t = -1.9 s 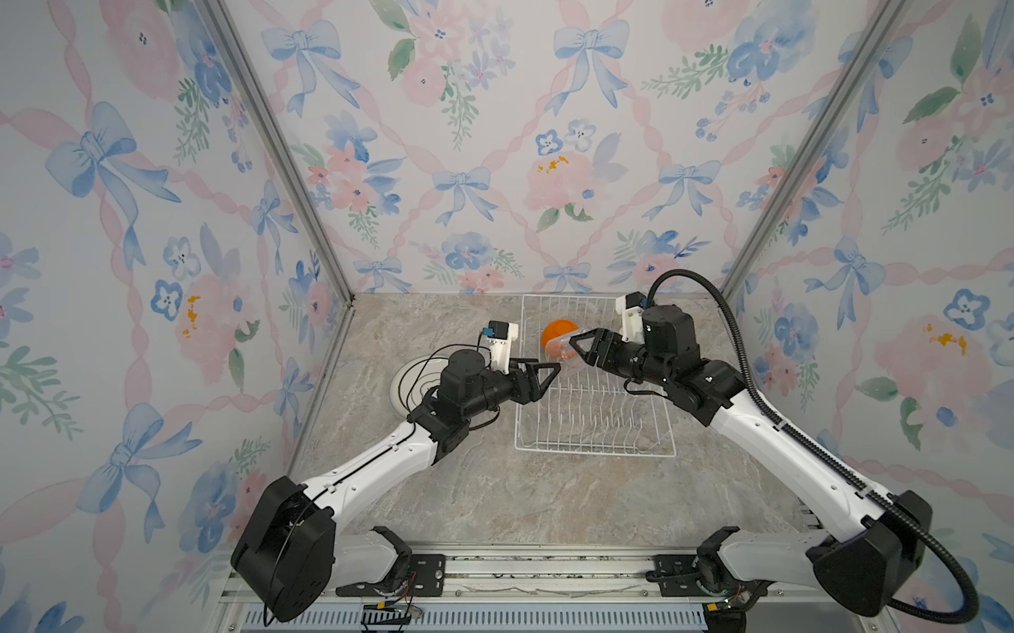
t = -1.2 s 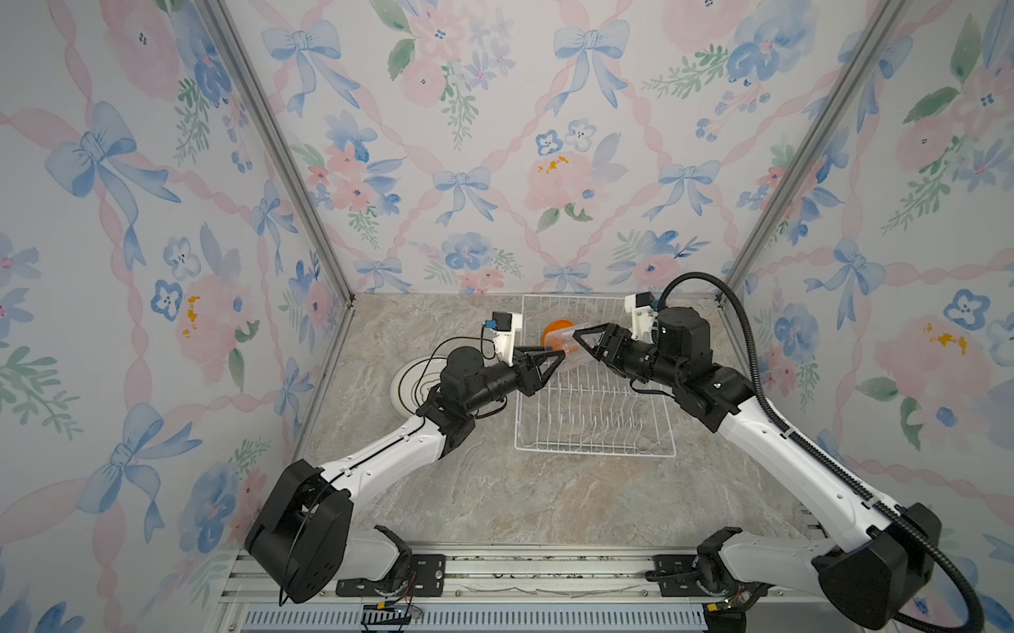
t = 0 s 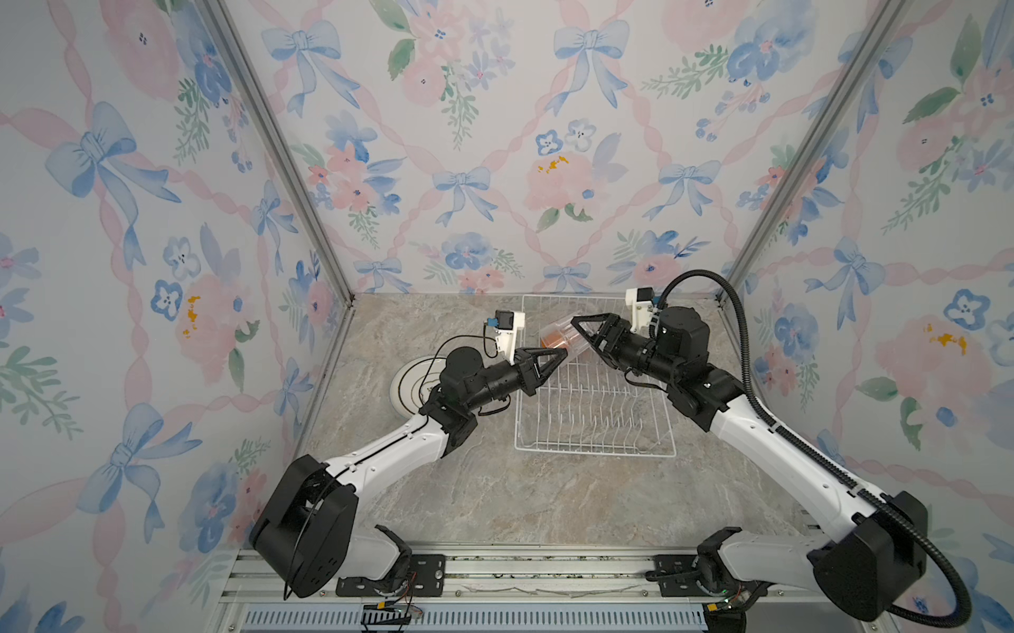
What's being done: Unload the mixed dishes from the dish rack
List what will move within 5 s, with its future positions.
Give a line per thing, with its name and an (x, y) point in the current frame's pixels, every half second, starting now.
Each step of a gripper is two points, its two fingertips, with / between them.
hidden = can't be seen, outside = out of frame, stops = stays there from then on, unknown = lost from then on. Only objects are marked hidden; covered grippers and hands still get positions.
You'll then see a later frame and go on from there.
robot's left gripper: (564, 353)/(566, 353) (562, 356)/(563, 356) (546, 350)/(547, 350) (503, 326)/(505, 325) (490, 333)/(491, 333) (490, 341)/(491, 341) (492, 354)/(493, 354) (485, 350)/(501, 354) (479, 338)/(514, 347) (477, 324)/(514, 333) (477, 338)/(520, 347)
robot's right gripper: (571, 323)/(582, 336) (569, 325)/(579, 338) (561, 346)/(578, 360) (580, 359)/(605, 370) (611, 383)/(645, 391) (619, 395)/(656, 402) (619, 401)/(656, 408) (618, 402)/(655, 409) (618, 403)/(655, 410) (616, 400)/(653, 407) (609, 371)/(643, 378)

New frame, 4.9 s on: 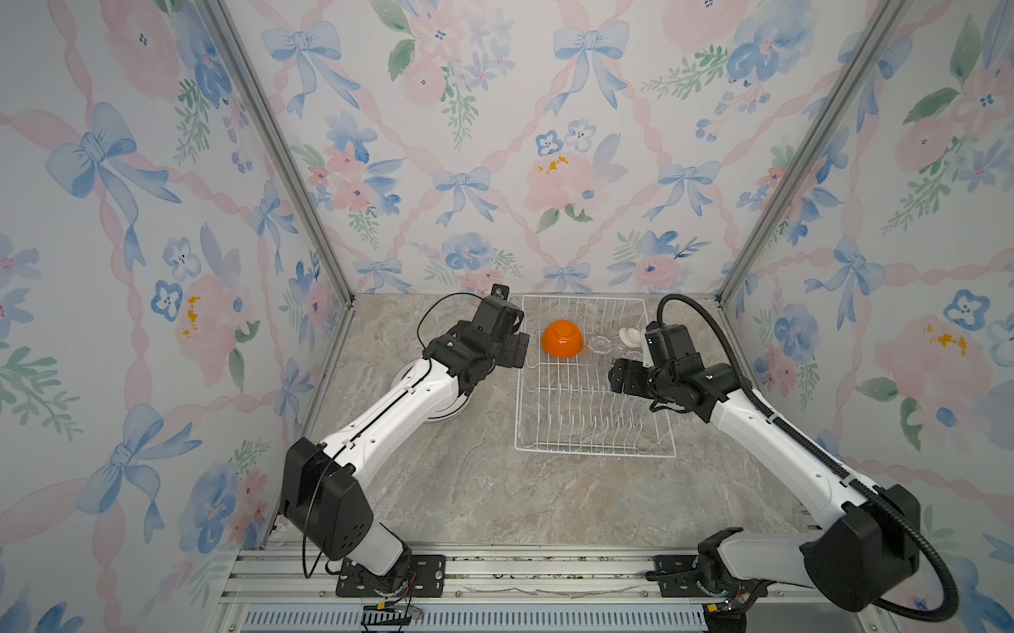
clear plastic cup: (599, 343) (599, 343) hidden hidden hidden hidden hidden hidden (594, 356) (585, 360) (573, 355)
robot's left gripper: (476, 333)/(518, 342) (464, 366)/(508, 374) (450, 365)/(495, 371) (451, 366)/(496, 371) (452, 369)/(496, 373) (453, 370)/(497, 374) (460, 375)/(503, 379) (472, 379)/(513, 384) (502, 379)/(538, 385) (531, 372)/(560, 378) (549, 370)/(565, 374)
robot's right gripper: (610, 374)/(645, 381) (592, 353)/(623, 359) (585, 350)/(616, 353) (580, 347)/(609, 349) (580, 343)/(605, 343) (580, 344)/(605, 343) (583, 346)/(608, 348) (584, 337)/(609, 342) (598, 354)/(621, 362) (588, 356)/(607, 366) (579, 350)/(594, 361)

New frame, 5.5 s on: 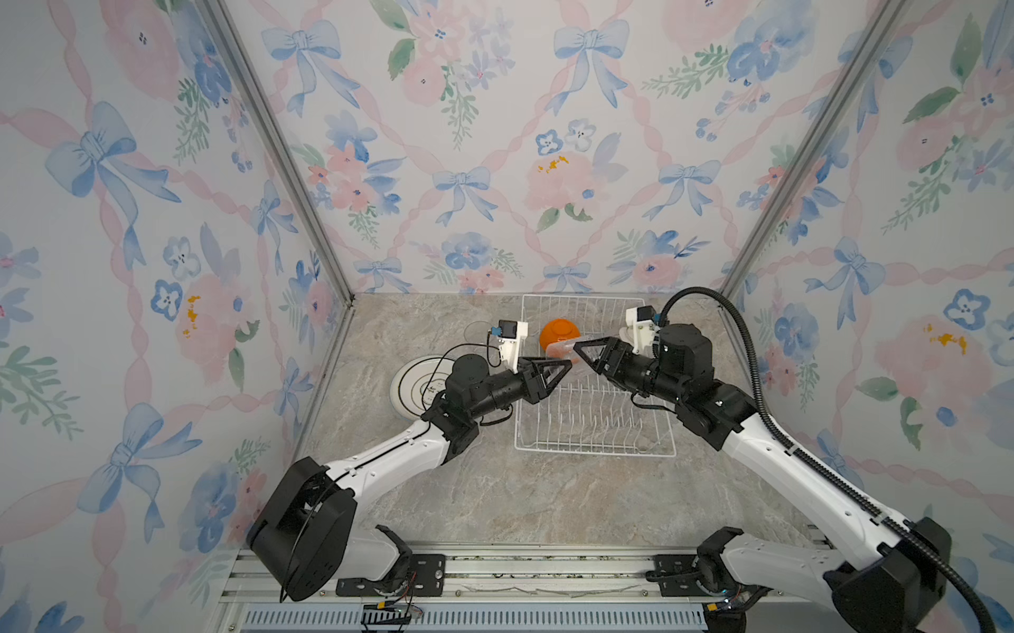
clear plastic cup: (562, 350) (561, 343) (558, 344) (546, 343) (521, 340) hidden hidden hidden hidden hidden hidden
robot's left gripper: (561, 362)/(570, 365) (568, 361)/(569, 361) (568, 360)/(569, 361) (549, 358)/(550, 359) (526, 357)/(528, 357) (478, 349)/(479, 349) (444, 345)/(445, 345) (448, 332)/(449, 332) (451, 335)/(453, 335) (454, 344)/(455, 344) (453, 344)/(459, 345)
robot's right gripper: (575, 347)/(590, 358) (574, 334)/(586, 347) (574, 332)/(584, 345) (570, 343)/(585, 356) (573, 346)/(592, 359) (605, 358)/(633, 371) (626, 375)/(659, 387) (631, 384)/(666, 394) (629, 386)/(664, 396) (627, 389)/(662, 398) (622, 392)/(657, 400)

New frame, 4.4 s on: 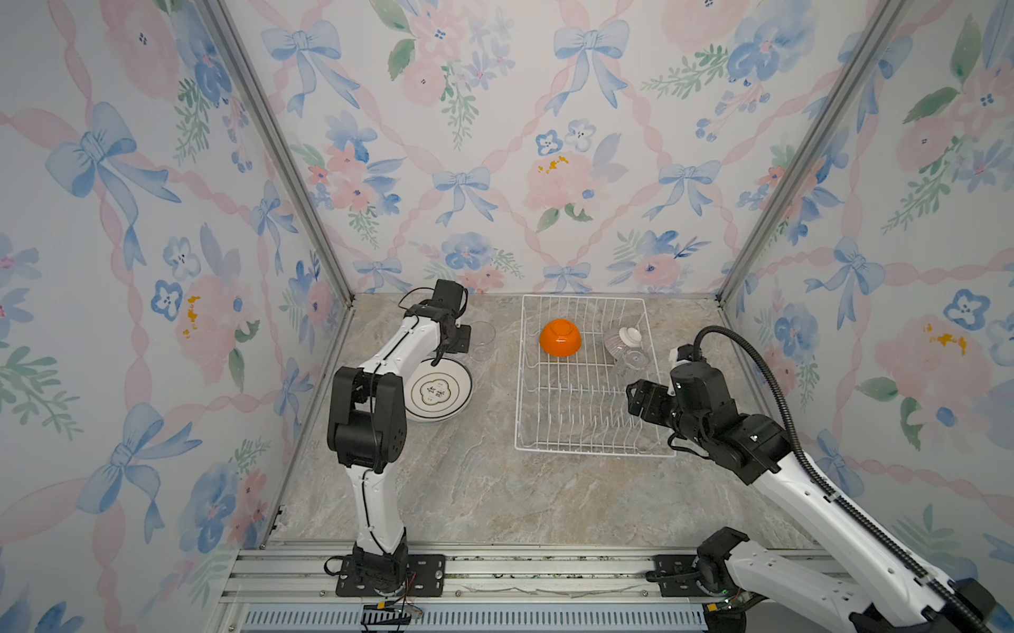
clear plastic cup: (635, 361) (635, 361) (635, 361) (635, 361) hidden hidden hidden hidden hidden hidden (602, 332)
robot's left gripper: (453, 345)/(455, 345) (454, 344)/(457, 344) (451, 340)/(462, 341) (439, 332)/(476, 337) (448, 350)/(490, 353) (459, 365)/(500, 365) (459, 363)/(498, 359) (461, 367)/(499, 362) (464, 369)/(501, 364) (468, 370)/(505, 364) (500, 363)/(529, 358)
robot's right gripper: (627, 389)/(662, 398) (623, 392)/(658, 400) (620, 393)/(656, 401) (626, 388)/(664, 394) (617, 375)/(654, 380) (610, 365)/(645, 371) (611, 361)/(646, 366) (604, 354)/(638, 357) (600, 357)/(629, 357) (601, 351)/(627, 353) (598, 328)/(622, 336)

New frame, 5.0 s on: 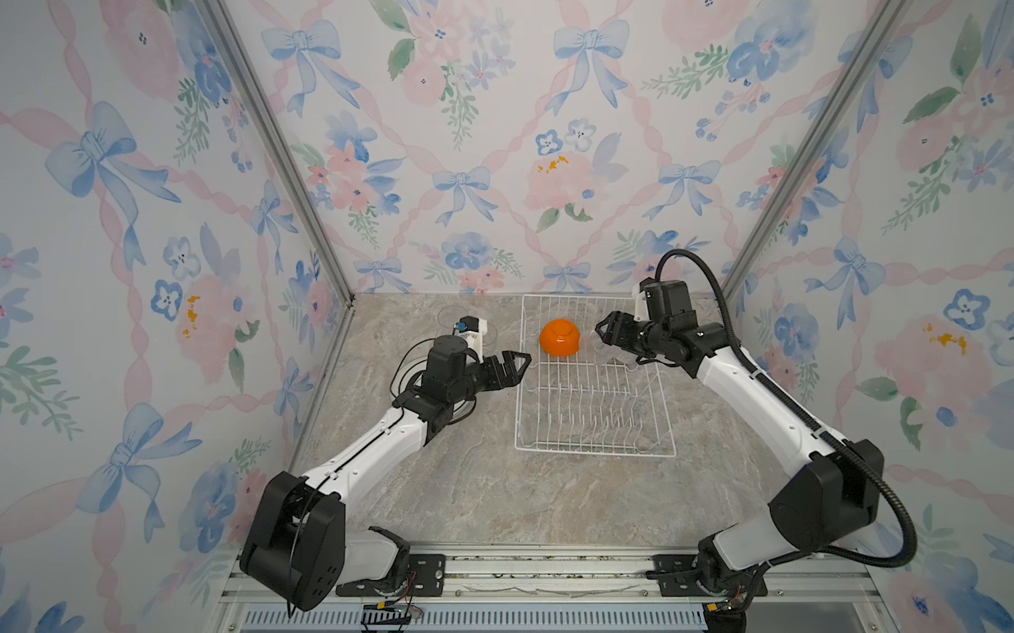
clear plastic cup: (602, 332) (595, 332) (589, 331) (587, 331) (588, 330) (589, 330) (588, 331) (586, 330) (573, 329) (553, 328) hidden
robot's left gripper: (500, 363)/(529, 358) (541, 345)/(558, 344) (560, 339)/(573, 340) (574, 333)/(581, 332) (579, 330)/(582, 328) (579, 329)/(582, 328) (580, 330)/(582, 329) (579, 326)/(582, 326) (582, 332)/(585, 332) (557, 337)/(558, 337) (459, 317)/(460, 317)
robot's right gripper: (598, 328)/(622, 336) (596, 327)/(614, 340) (594, 322)/(609, 336) (592, 318)/(607, 332) (591, 313)/(605, 327) (590, 312)/(605, 327) (588, 313)/(604, 329) (588, 309)/(603, 327) (584, 311)/(601, 334) (585, 313)/(603, 335) (593, 323)/(617, 341)

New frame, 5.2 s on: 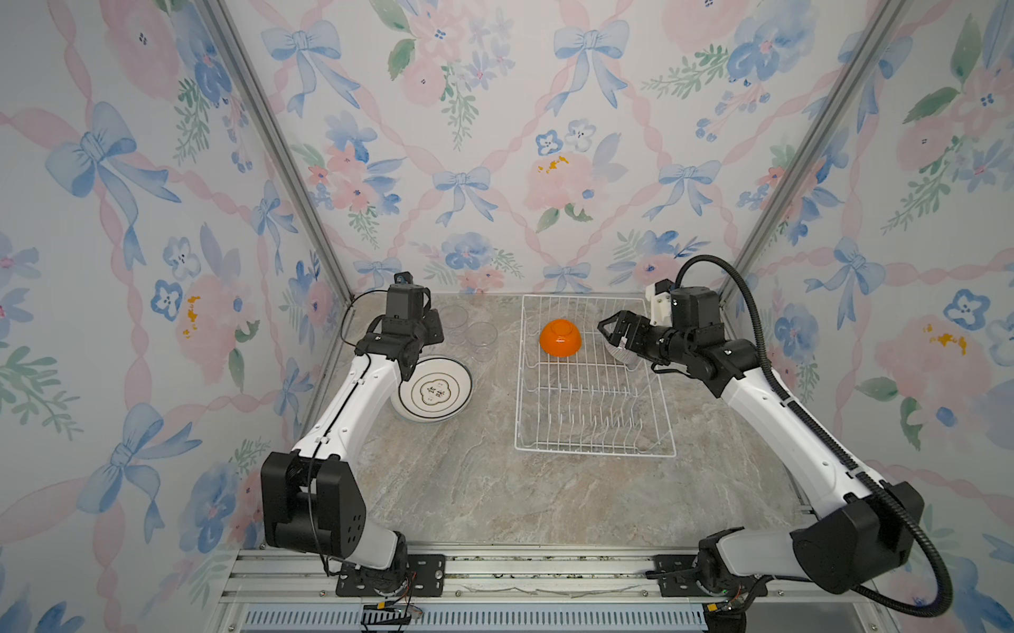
robot's left gripper: (424, 322)/(425, 322) (417, 332)/(419, 332) (415, 332)/(416, 331) (419, 333)/(421, 333) (417, 339)/(433, 336) (404, 318)/(442, 312) (426, 318)/(468, 312) (433, 325)/(474, 319) stops
robot's right gripper: (600, 325)/(631, 339) (609, 352)/(643, 363) (608, 353)/(642, 365) (605, 358)/(640, 369) (604, 359)/(638, 370) (600, 364)/(635, 374) (593, 360)/(633, 354) (590, 351)/(627, 340) (601, 352)/(637, 341) stops

